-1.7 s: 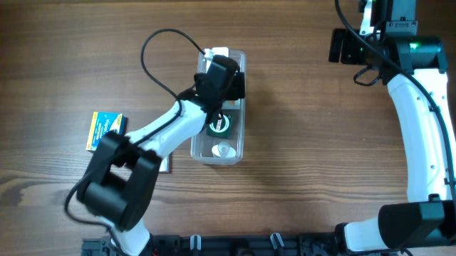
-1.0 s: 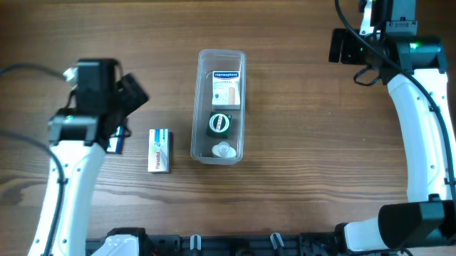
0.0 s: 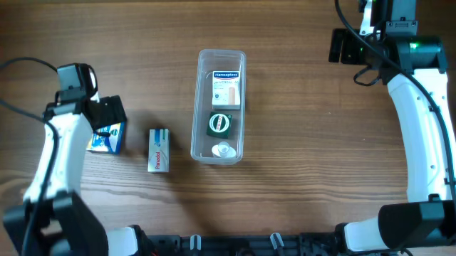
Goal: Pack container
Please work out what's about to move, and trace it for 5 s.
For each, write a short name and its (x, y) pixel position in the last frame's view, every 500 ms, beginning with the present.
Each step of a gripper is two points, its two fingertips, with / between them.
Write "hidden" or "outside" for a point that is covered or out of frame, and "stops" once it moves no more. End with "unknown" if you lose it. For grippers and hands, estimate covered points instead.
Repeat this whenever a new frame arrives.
blue and yellow VapoDrops box: (105, 133) (108, 131) (109, 130) (110, 130) (110, 130) (109, 130) (109, 129) (121, 101) (134, 73) (181, 66) (225, 65)
robot's left gripper: (80, 121)/(117, 112) (87, 131)/(119, 122) (84, 124)/(116, 116) (90, 121)/(123, 118) (94, 119)/(125, 122) (93, 122)/(125, 124) (98, 129)/(125, 130) (94, 119)/(119, 119) (114, 73)/(140, 73) (190, 55)/(213, 58) (207, 61)/(233, 63)

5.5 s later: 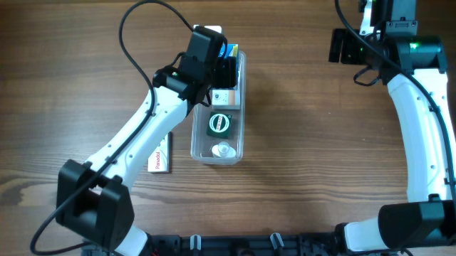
blue and yellow VapoDrops box: (223, 66) (224, 72) (225, 78) (225, 83) (226, 87) stops
robot's left gripper: (208, 66)/(233, 67) (212, 71)/(235, 72) (212, 76)/(236, 77) (214, 79)/(240, 81) (215, 77)/(241, 79) (223, 75)/(223, 75) (160, 112)/(162, 111) (140, 145)/(172, 135) (146, 152)/(176, 148) (147, 148)/(176, 144) (149, 150)/(175, 146)

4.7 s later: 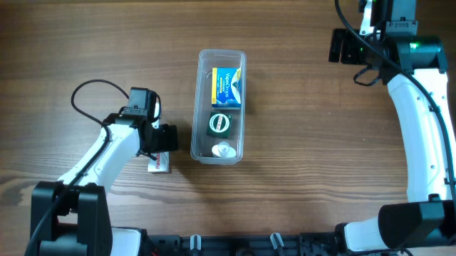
white Panadol box: (159, 151) (159, 151) (159, 151) (160, 144) (162, 129) (165, 113) (195, 114) (212, 118) (211, 123) (211, 126) (210, 128)
robot's left gripper: (148, 147)/(175, 143) (151, 149)/(173, 146) (151, 149)/(173, 146) (152, 149)/(172, 147) (154, 148)/(170, 147) (157, 110)/(172, 108) (199, 104)/(213, 105) (208, 111)/(224, 113) (205, 119)/(221, 121) (203, 121)/(224, 123) (210, 116)/(222, 117)

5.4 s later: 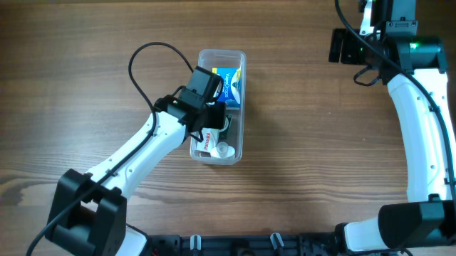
robot's left gripper: (211, 112)/(222, 114) (212, 109)/(222, 110) (212, 111)/(223, 112) (209, 110)/(229, 112) (211, 108)/(228, 110) (213, 108)/(225, 109) (213, 99)/(230, 101) (136, 66)/(166, 55) (124, 72)/(155, 58) stops
robot's right gripper: (336, 45)/(378, 46) (336, 45)/(378, 46) (336, 45)/(378, 46) (336, 45)/(378, 46) (336, 45)/(378, 46) (336, 45)/(378, 46) (336, 45)/(378, 46) (336, 45)/(378, 46) (336, 45)/(378, 46) (351, 37)/(400, 39) (380, 129)/(438, 130)

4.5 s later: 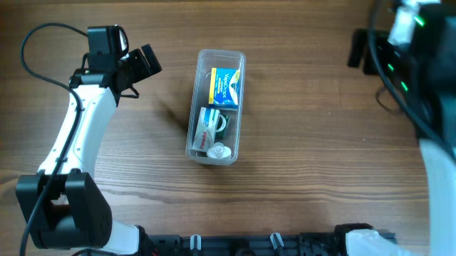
robot's left gripper: (124, 72)/(155, 58) (124, 72)/(155, 58) (124, 72)/(155, 58) (124, 72)/(155, 58) (124, 72)/(155, 58) (124, 72)/(155, 58) (124, 72)/(155, 58) (68, 59)/(112, 45) (88, 170)/(128, 159) (103, 131)/(141, 129) (118, 136)/(153, 134)
robot's right gripper: (357, 36)/(408, 38) (373, 130)/(429, 131) (327, 125)/(370, 119) (321, 129)/(361, 123) (306, 138)/(344, 127) stops

